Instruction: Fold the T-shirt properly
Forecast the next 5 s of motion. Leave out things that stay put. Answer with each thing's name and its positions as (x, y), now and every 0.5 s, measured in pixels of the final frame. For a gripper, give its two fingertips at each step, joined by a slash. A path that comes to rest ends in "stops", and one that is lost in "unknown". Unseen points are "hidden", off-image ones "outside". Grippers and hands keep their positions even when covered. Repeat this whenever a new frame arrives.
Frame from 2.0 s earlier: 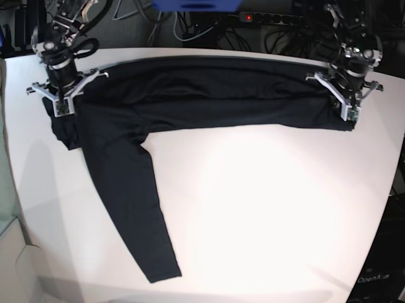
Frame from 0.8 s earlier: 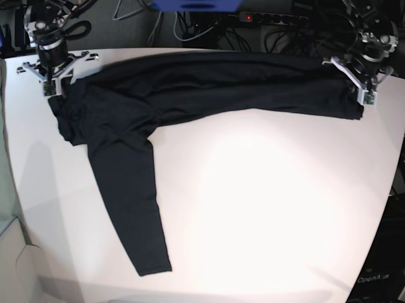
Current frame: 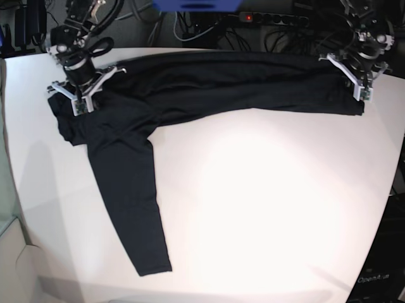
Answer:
dark navy long-sleeved T-shirt: (173, 117) (167, 131) (159, 133) (160, 125) (162, 117) (161, 116) (161, 116) (161, 116) (161, 115) (162, 115) (168, 111)
robot's left gripper: (345, 83)/(344, 83) (328, 104)/(327, 103) (316, 118)/(315, 118) (319, 115)/(317, 115) (326, 117)/(325, 117) stops
robot's right gripper: (101, 109)/(99, 109) (73, 126)/(72, 126) (61, 115)/(60, 115) (66, 98)/(65, 98) (52, 106)/(51, 106) (80, 143)/(68, 146) (82, 175)/(70, 178) (97, 177)/(85, 179) (98, 174)/(87, 177) (102, 172)/(101, 172) (114, 151)/(112, 151)

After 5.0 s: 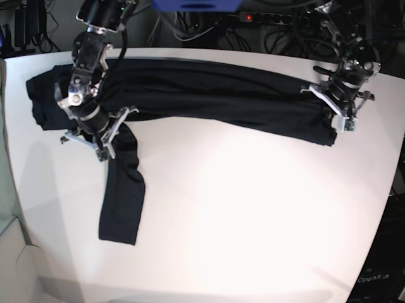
dark navy long-sleeved T-shirt: (168, 111) (171, 107) (179, 104) (179, 104) (179, 104) (180, 104) (181, 104) (192, 102) stops
robot's left gripper: (326, 115)/(324, 115) (324, 115)/(323, 115) (325, 114)/(323, 114) (325, 114)/(323, 114) (325, 115)/(323, 114) (332, 139)/(331, 139) (336, 140)/(335, 140) (355, 115)/(353, 114) (353, 104)/(350, 104) (375, 97)/(354, 99) (291, 154)/(270, 147)
robot's right gripper: (114, 151)/(112, 151) (166, 128)/(165, 129) (230, 86)/(229, 88) (227, 79)/(226, 81) (215, 78)/(209, 87) (97, 125)/(89, 132) (65, 132)/(56, 138) (69, 131)/(60, 136) (69, 130)/(60, 136) (69, 131)/(60, 136) (73, 130)/(64, 135)

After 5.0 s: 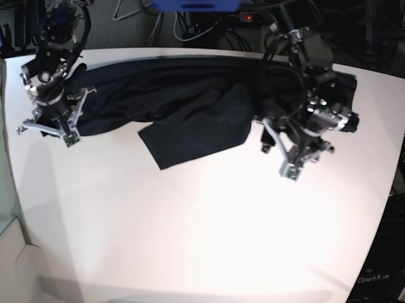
robot's left gripper: (291, 154)/(270, 147) (168, 159)/(151, 145) (157, 168)/(136, 158) (172, 161)/(153, 152) (187, 167)/(167, 160) (167, 193)/(146, 187) (162, 166)/(142, 157) (168, 158)/(149, 149) (172, 159)/(154, 150) (171, 158)/(170, 158) (232, 172)/(231, 172)

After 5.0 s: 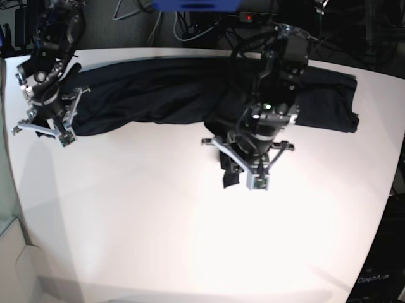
robot's left gripper: (232, 172)/(231, 172) (296, 135)/(295, 135) (330, 121)/(329, 121) (341, 105)/(340, 105) (347, 91)/(346, 91) (342, 90)/(342, 91) (338, 91)/(329, 91) (367, 91)/(358, 94) (362, 107)/(352, 110) (357, 111)/(341, 115) (352, 107)/(338, 110)

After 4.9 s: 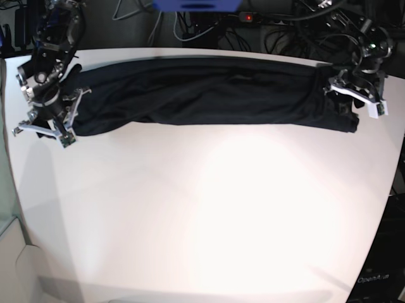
robot's left gripper: (353, 107)/(337, 111) (345, 111)/(345, 112) (354, 118)/(353, 118) (368, 115)/(367, 115) (366, 113)/(364, 114) (371, 110)/(356, 116) (364, 109)/(348, 113) (373, 102)/(350, 106) (364, 107)/(338, 110) (361, 106)/(337, 110) (338, 115)/(334, 115)

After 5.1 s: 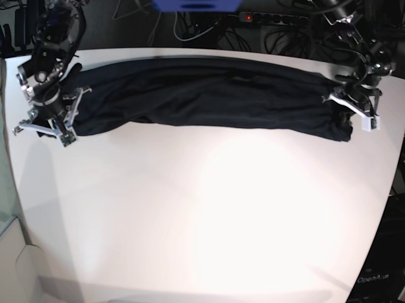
dark navy long-sleeved T-shirt: (194, 95) (189, 95) (178, 95) (161, 95) (152, 95) (145, 95) (142, 95) (141, 96) (141, 96) (142, 96) (145, 95)
robot's left gripper: (336, 115)/(333, 116) (327, 114)/(324, 114) (296, 126)/(293, 124) (235, 113)/(232, 111) (183, 101)/(181, 97) (158, 98)/(155, 95) (155, 101)/(152, 98) (143, 114)/(140, 111) (148, 116)/(136, 102) (172, 131)/(157, 114) (202, 112)/(202, 111)
robot's right gripper: (69, 131)/(59, 136) (69, 131)/(59, 136) (69, 131)/(60, 137) (68, 132)/(59, 137) (68, 132)/(58, 137) (68, 131)/(58, 136) (68, 131)/(59, 136) (68, 130)/(59, 136) (68, 131)/(59, 136) (68, 132)/(59, 137) (86, 148)/(77, 153)

